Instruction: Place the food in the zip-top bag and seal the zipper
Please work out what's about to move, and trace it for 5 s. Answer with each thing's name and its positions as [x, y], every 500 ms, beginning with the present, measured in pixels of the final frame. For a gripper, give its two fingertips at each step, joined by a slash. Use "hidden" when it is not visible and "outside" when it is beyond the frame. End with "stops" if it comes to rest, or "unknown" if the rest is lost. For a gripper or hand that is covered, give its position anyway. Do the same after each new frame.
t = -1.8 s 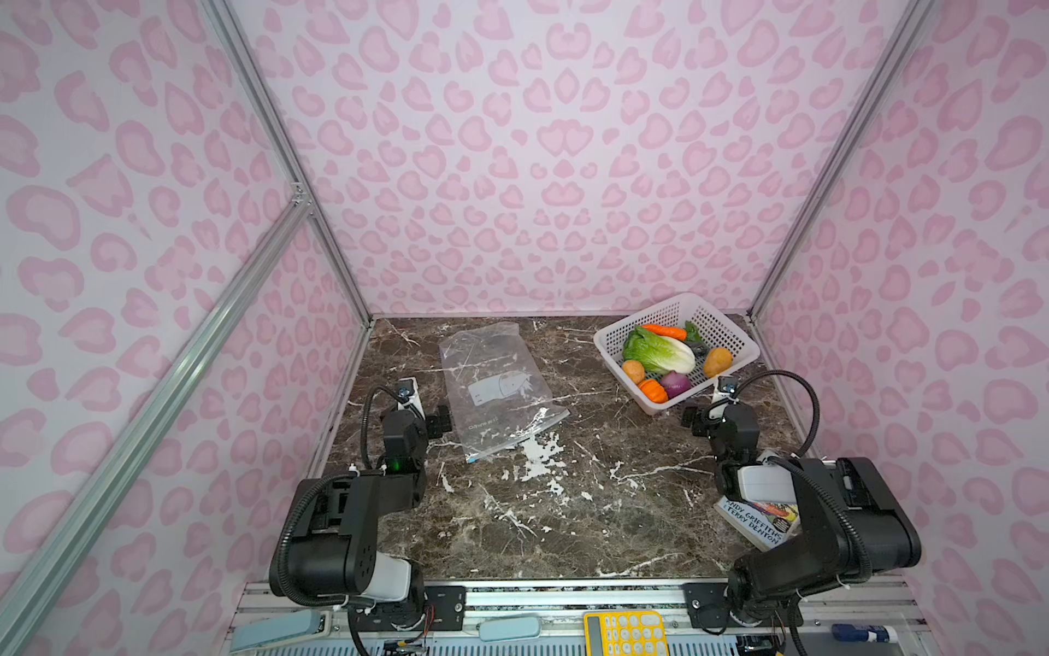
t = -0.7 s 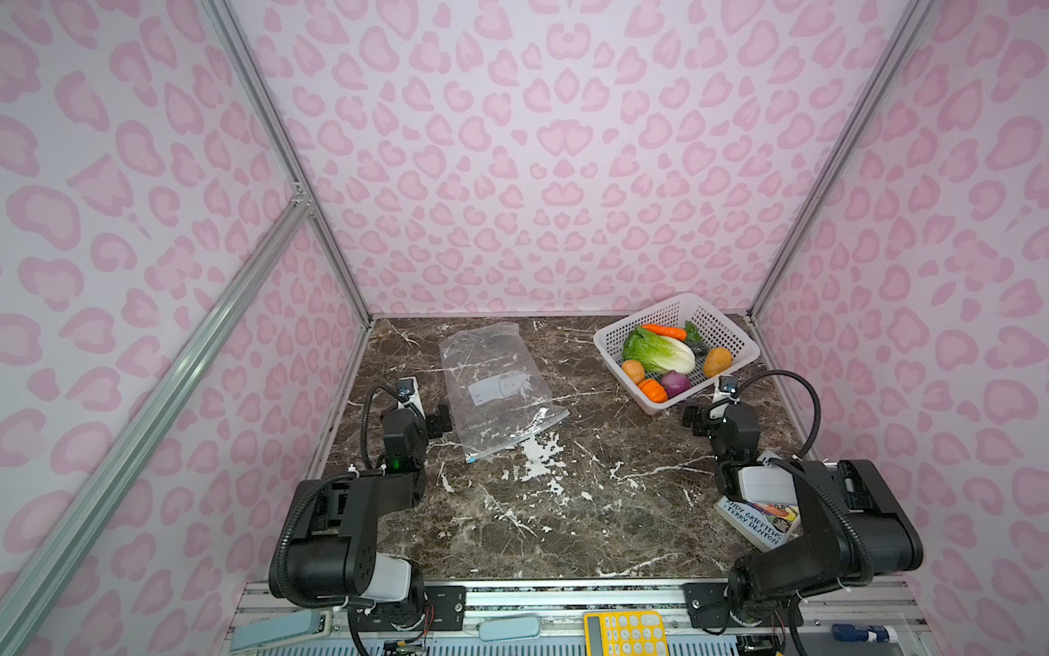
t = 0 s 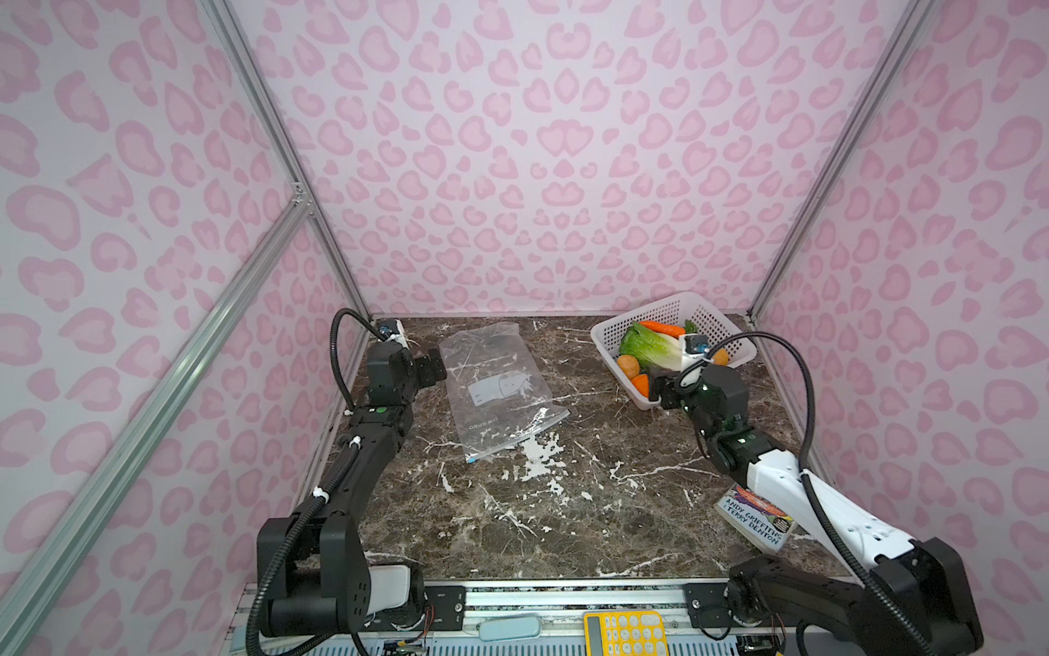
clear zip-top bag: [498, 389] [502, 388] [505, 387] [509, 386] [514, 385] [519, 384] [521, 383] [523, 382] [526, 380] [532, 384] [538, 390]
robot's left gripper: [397, 359]/[438, 350] [426, 388]/[461, 374] [458, 405]/[492, 401] [503, 421]/[535, 439] [521, 425]/[549, 449] [522, 419]/[540, 434] [525, 418]/[549, 438] [524, 419]/[544, 434] [531, 417]/[532, 417] [542, 412]/[542, 412] [549, 406]/[550, 406]
robot's right gripper: [647, 367]/[686, 362] [541, 399]/[569, 389] [533, 405]/[541, 402] [549, 395]/[550, 394] [556, 398]/[557, 398] [557, 398]/[559, 398] [557, 394]/[559, 394] [556, 390]/[558, 390] [556, 393]/[558, 392] [559, 357]/[579, 359] [589, 394]/[615, 396]

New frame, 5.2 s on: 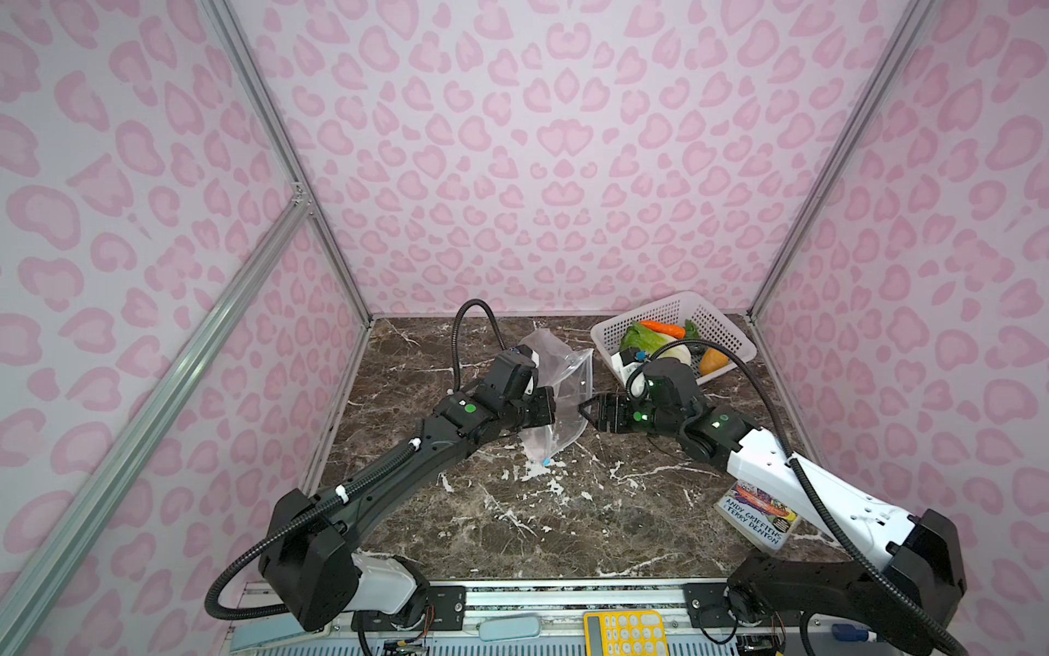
clear zip-top bag: [541, 394] [528, 397] [514, 408] [508, 407] [505, 404] [502, 406] [499, 408] [483, 419] [484, 429] [481, 430] [475, 428]
robot's left gripper: [555, 406]/[556, 406] [530, 405]/[530, 405] [479, 402]/[524, 395] [505, 415]/[547, 420] [505, 416]/[543, 428] [508, 411]/[534, 420] [516, 401]/[530, 404] [501, 406]/[501, 406] [507, 416]/[508, 416] [500, 412]/[501, 412] [486, 416]/[486, 416]
robot's right gripper: [579, 408]/[604, 408] [557, 392]/[557, 392] [543, 399]/[544, 399] [541, 390]/[542, 390] [539, 397]/[540, 397] [538, 396]/[539, 396] [538, 409]/[539, 410] [545, 402]/[546, 402] [532, 400]/[547, 398] [600, 377]/[624, 374] [628, 394]/[651, 389]

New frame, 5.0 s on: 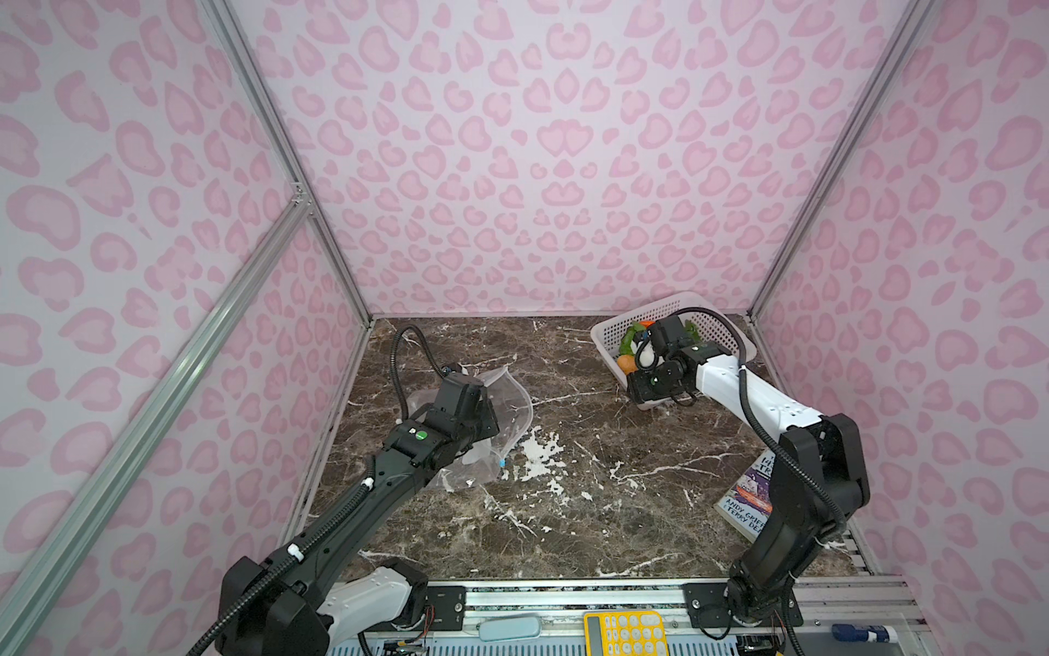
clear zip-top bag: [475, 428] [477, 433] [475, 433] [471, 435] [472, 437] [474, 438] [475, 439] [475, 440] [475, 440] [478, 442] [480, 451]
white plastic basket: [674, 348] [677, 356] [646, 382] [634, 394] stops
bright orange fruit: hidden hidden hidden hidden [599, 442] [600, 444] [601, 446] [601, 446] [608, 435] [597, 420] [559, 420]
tan round potato: [628, 366] hidden hidden hidden [581, 417] [579, 417] stops
green napa cabbage: [656, 349] [659, 356] [629, 384] [619, 392] stops
orange carrot: [662, 328] [669, 338] [638, 364] [628, 372] hidden hidden [624, 376] [624, 376] [623, 376] [623, 376] hidden
yellow-orange oval potato: hidden [716, 369] [692, 400] [682, 410] hidden hidden hidden hidden hidden [675, 418] hidden
dark green vegetable: [692, 335] [697, 343] [669, 371] [661, 379] [660, 379] [660, 381] [659, 382] [659, 382] [659, 382] hidden hidden
robot's left gripper: [486, 415]/[487, 415] [490, 422]/[490, 422] [487, 421]/[488, 420] [482, 423]/[483, 423] [486, 426]/[486, 426] [488, 428]/[489, 428] [489, 429]/[489, 429] [489, 429]/[489, 429] [488, 429]/[489, 429] [491, 429]/[491, 429] [502, 429]/[502, 429]
robot's right gripper: [628, 394]/[652, 389] [626, 404]/[630, 402] [594, 440]/[599, 438] [570, 438]/[591, 431] [601, 430]/[622, 424] [589, 441]/[612, 434] [583, 450]/[617, 438] [590, 451]/[618, 441] [595, 434]/[619, 429] [594, 420]/[616, 420] [534, 425]/[550, 419]

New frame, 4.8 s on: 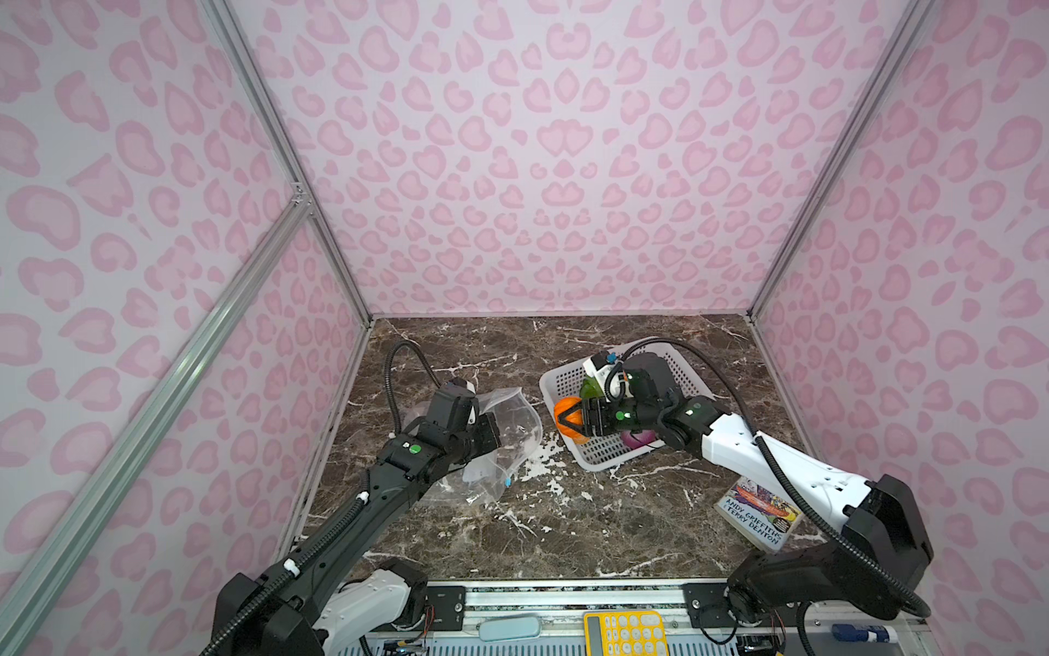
clear zip-top bag: [482, 446] [476, 459] [472, 468] [473, 462] stops
bright orange fruit: [570, 417] [541, 425] [518, 433] [506, 445] [456, 474] stops
robot's right gripper: [560, 419]/[579, 416] [511, 432]/[528, 425] [508, 441]/[531, 433] [509, 445]/[538, 433] [514, 423]/[545, 411] [574, 418]/[602, 415] [569, 416]/[596, 417] [566, 424]/[593, 424] [567, 424]/[591, 424] [571, 434]/[598, 429] [577, 438]/[599, 432]

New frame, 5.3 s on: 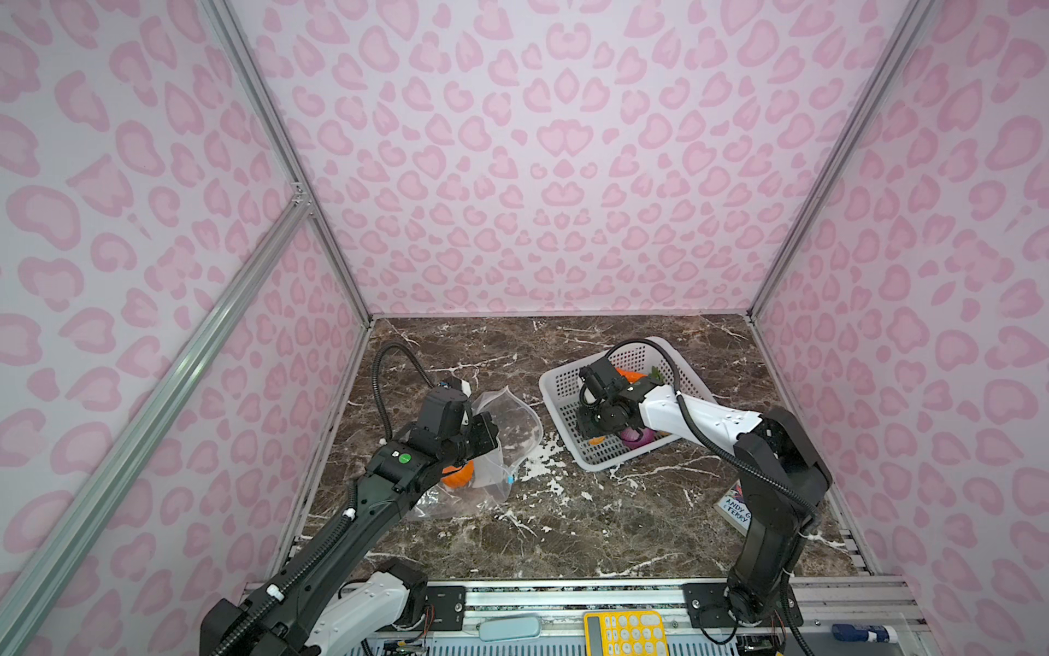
clear zip-top bag: [479, 459] [479, 459] [480, 459] [480, 459] [480, 461] [480, 461] [480, 459] [491, 448] [504, 433] [488, 449] [494, 448]
bright orange fruit: [457, 474] [458, 474] [460, 474] [465, 474] [464, 476] [464, 476] [459, 476] [477, 458] [494, 438] [451, 467] [458, 467]
tan round potato: [595, 431] [597, 420] [556, 415] [520, 428] hidden [503, 458] [488, 471] [500, 461] [506, 453] [472, 481] [477, 478]
robot's left gripper: [497, 429]/[498, 428] [497, 429]/[498, 428] [502, 430]/[503, 430] [510, 432]/[510, 432] [508, 432]/[509, 432] [506, 431]/[506, 430] [505, 430]/[506, 430] [499, 424]/[499, 423] [477, 395]/[477, 395] [482, 410]/[483, 410] [492, 417]/[493, 417]
robot's right gripper: [580, 428]/[598, 424] [584, 415]/[601, 412] [540, 426]/[555, 419] [510, 436]/[526, 428] [509, 444]/[530, 434] [509, 432]/[538, 419] [538, 433]/[561, 426] [543, 414]/[544, 414] [563, 389]/[564, 389] [551, 410]/[552, 410] [588, 400]/[620, 394]

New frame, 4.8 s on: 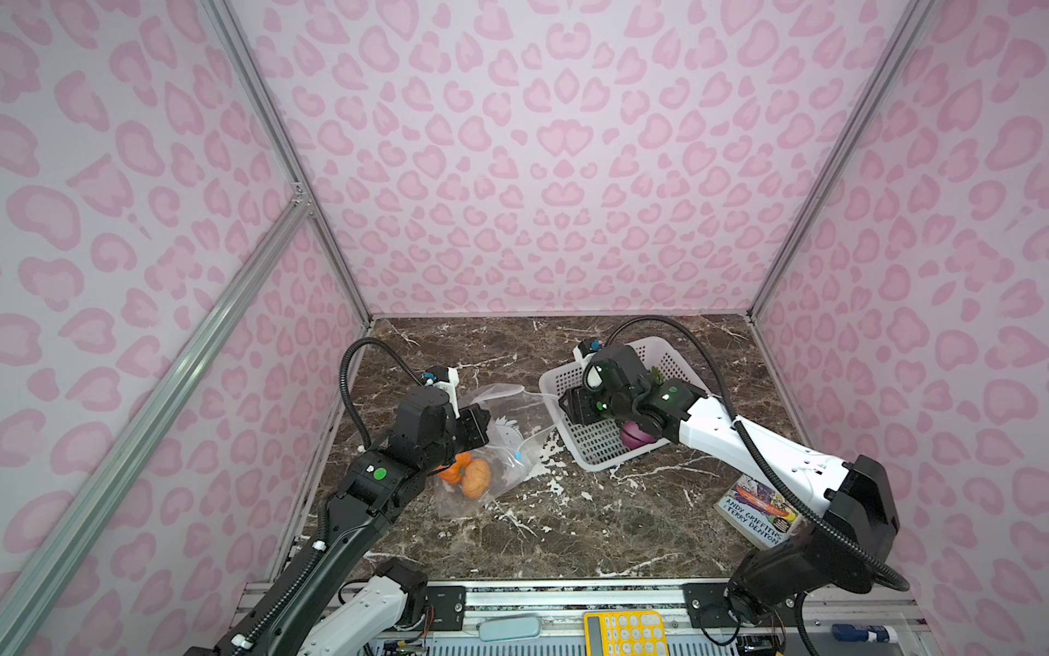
purple onion: [636, 435] [636, 435] [636, 435] [636, 436] [636, 436] [635, 423] [595, 401] [552, 416] [525, 428] hidden [511, 467]
robot's left gripper: [488, 414]/[489, 413] [498, 419]/[498, 419] stops
robot's right gripper: [561, 402]/[586, 395] [621, 406]/[660, 402] [624, 427]/[662, 424] [615, 438]/[651, 435] [616, 438]/[644, 435] [614, 419]/[643, 417] [585, 398]/[611, 394] [522, 418]/[544, 404] [514, 430]/[537, 416] [511, 441]/[537, 424] [516, 444]/[545, 425]

